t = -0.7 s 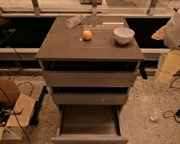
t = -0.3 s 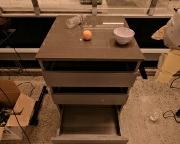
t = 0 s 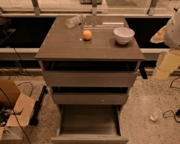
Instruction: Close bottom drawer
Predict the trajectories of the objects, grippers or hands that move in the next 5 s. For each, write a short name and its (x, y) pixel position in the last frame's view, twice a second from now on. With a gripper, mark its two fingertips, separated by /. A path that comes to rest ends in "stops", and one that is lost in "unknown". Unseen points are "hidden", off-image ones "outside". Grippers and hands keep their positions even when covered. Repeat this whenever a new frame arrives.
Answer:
robot gripper with yellow fingers: (151, 41)/(155, 80) (141, 68)/(143, 84) (129, 89)/(129, 95) (120, 102)/(120, 104) (116, 103)/(117, 106) (113, 107)/(113, 109) (112, 112)/(112, 115) (111, 117)/(111, 120) (109, 122)/(109, 124) (107, 128)/(108, 130) (107, 135)/(107, 138)

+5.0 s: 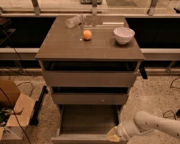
grey bottom drawer: (90, 125) (90, 125) (90, 125) (90, 125) (90, 125) (90, 124) (90, 121) (90, 115) (90, 115) (90, 114) (90, 111)
robot gripper with yellow fingers: (107, 135)/(107, 138) (106, 139)/(107, 141) (105, 140)/(106, 143) (104, 142)/(105, 143) (104, 143)/(105, 143) (104, 143)/(105, 143) (104, 142)/(104, 143) (102, 137)/(102, 139) (100, 135)/(101, 137) (97, 129)/(97, 131) (94, 123)/(94, 125)

